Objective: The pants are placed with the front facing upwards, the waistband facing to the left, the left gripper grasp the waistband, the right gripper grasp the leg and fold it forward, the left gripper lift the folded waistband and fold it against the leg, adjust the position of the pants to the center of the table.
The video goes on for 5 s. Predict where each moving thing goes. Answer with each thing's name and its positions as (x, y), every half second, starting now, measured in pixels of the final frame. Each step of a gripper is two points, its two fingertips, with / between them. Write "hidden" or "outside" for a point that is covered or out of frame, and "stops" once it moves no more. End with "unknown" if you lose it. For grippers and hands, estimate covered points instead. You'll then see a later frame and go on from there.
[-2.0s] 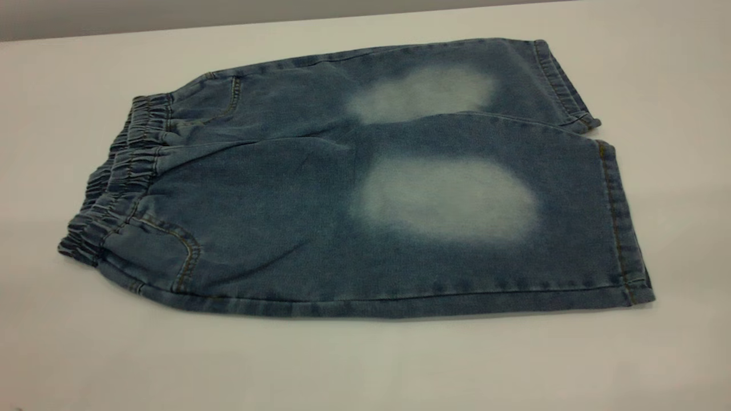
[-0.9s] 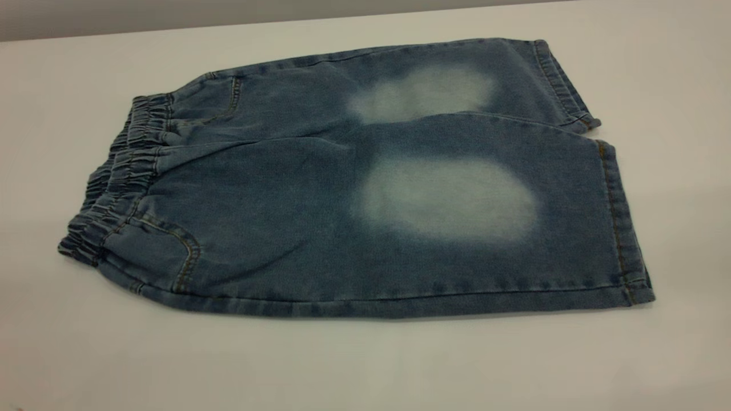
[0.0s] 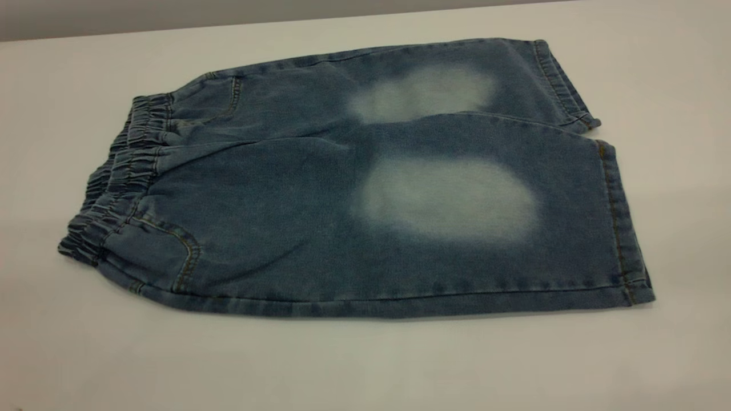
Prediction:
left gripper: outside outside outside (25, 147)/(0, 163) (57, 196)/(3, 210) (87, 220)/(24, 230) (105, 234)/(45, 243) (118, 250)/(63, 259) (109, 247)/(75, 253) (99, 244)/(88, 248) (97, 236)/(89, 242)
right gripper: outside outside outside outside outside outside outside outside outside (657, 71)/(730, 91) (605, 181)/(678, 200)

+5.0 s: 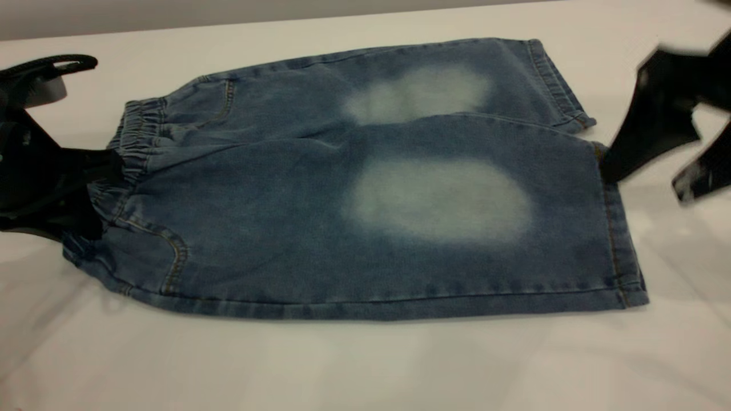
blue denim pants: (361, 187) (360, 187) (359, 186) (356, 186) (355, 186) (355, 186) (355, 186) (355, 186) (356, 184) (355, 168) (358, 134)
left gripper: (97, 236)/(89, 242) (96, 232)/(88, 238) (96, 228)/(88, 234) (96, 228)/(88, 234) (96, 228)/(88, 234) (96, 228)/(88, 234) (96, 228)/(88, 234) (96, 228)/(88, 234) (98, 222)/(90, 228) (95, 181)/(87, 188) (98, 124)/(90, 131)
right gripper: (605, 177)/(680, 196) (597, 231)/(665, 245) (584, 274)/(647, 285) (572, 262)/(626, 273) (584, 264)/(611, 273) (589, 268)/(605, 274) (586, 271)/(605, 277) (571, 274)/(614, 283) (596, 273)/(613, 279) (599, 188)/(607, 194) (583, 85)/(591, 92)

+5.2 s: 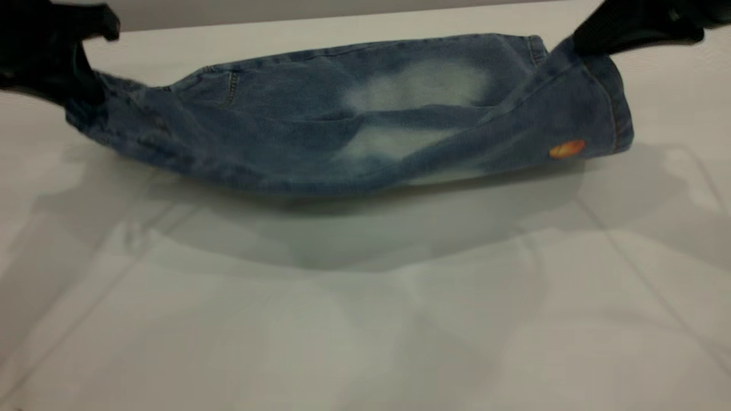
blue denim pants: (360, 119) (354, 97) (353, 84) (355, 82) (356, 77) (357, 68) (356, 67) (354, 66) (351, 68) (348, 70) (346, 72)
left gripper: (101, 100)/(93, 107) (104, 48)/(96, 55) (112, 15)/(104, 22) (127, 6)/(119, 11) outside outside outside outside outside outside outside
right gripper: (576, 45)/(584, 51) outside outside (552, 0)/(560, 2) outside outside outside (553, 11)/(561, 18) outside outside outside

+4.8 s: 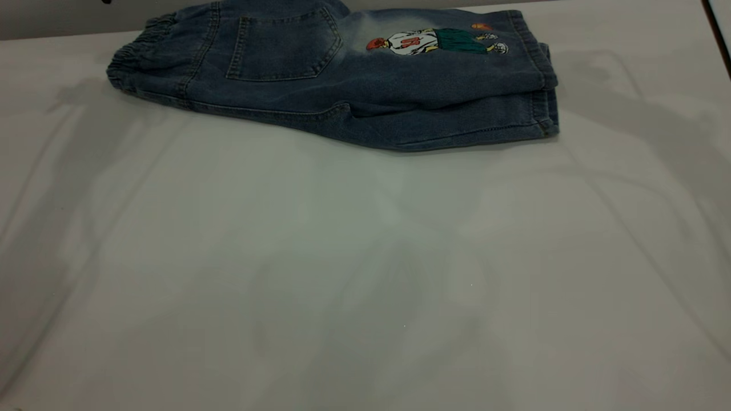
blue denim pants: (346, 72) (346, 72) (346, 72) (349, 72) (353, 72) (357, 73) (358, 77) (355, 74) (364, 70) (374, 66) (385, 65)
left gripper: outside outside (134, 49)/(78, 46) (145, 52)/(102, 52) (160, 57)/(134, 60) (169, 62)/(159, 67) (167, 71)/(159, 75) (161, 43)/(153, 47) outside outside outside
right gripper: outside outside outside outside outside outside (383, 23)/(420, 16) (390, 75)/(427, 55) (357, 104)/(391, 81) (339, 102)/(372, 76) (382, 53)/(416, 29)

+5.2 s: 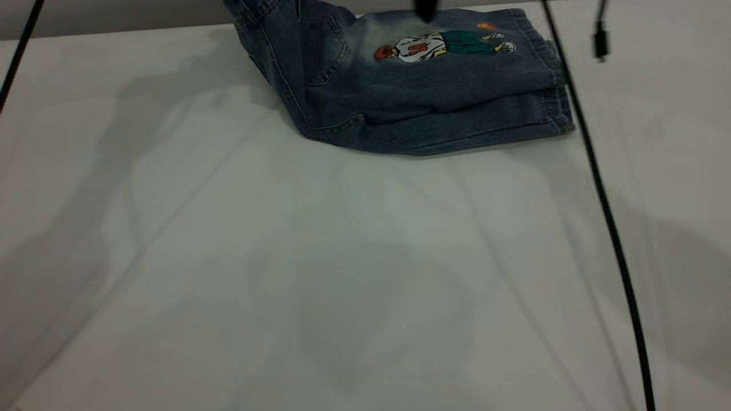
blue denim pants: (391, 65) (408, 66) (427, 67) (432, 68) (441, 71) (460, 76) (472, 78) (473, 79) (475, 80) (472, 85) (466, 95)
left gripper: outside outside outside outside outside outside outside outside (453, 65)/(407, 51) (448, 72)/(401, 58) (438, 84)/(391, 71)
right gripper: (426, 21)/(461, 0) (473, 84)/(512, 64) (476, 89)/(515, 69) outside outside outside outside outside outside outside outside

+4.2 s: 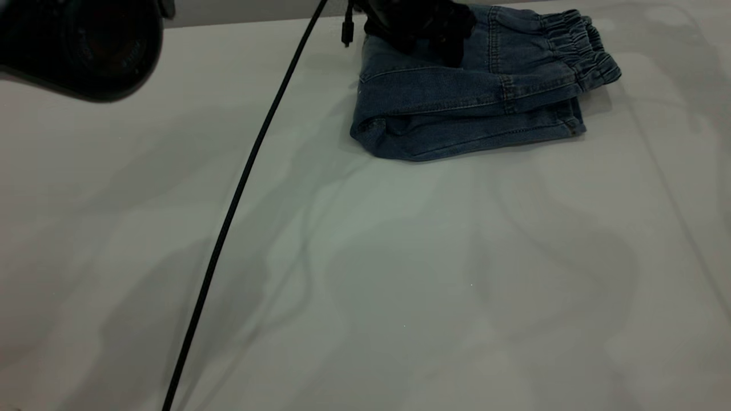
blue denim pants: (475, 80) (469, 90) (463, 100) (459, 105) (460, 106) (465, 110) (475, 116) stops
left gripper: (453, 65)/(407, 51) (443, 78)/(396, 64) (433, 90)/(386, 77) (448, 87)/(399, 71) (471, 90)/(421, 75) (476, 106)/(426, 93) (490, 85)/(440, 64) outside outside outside outside

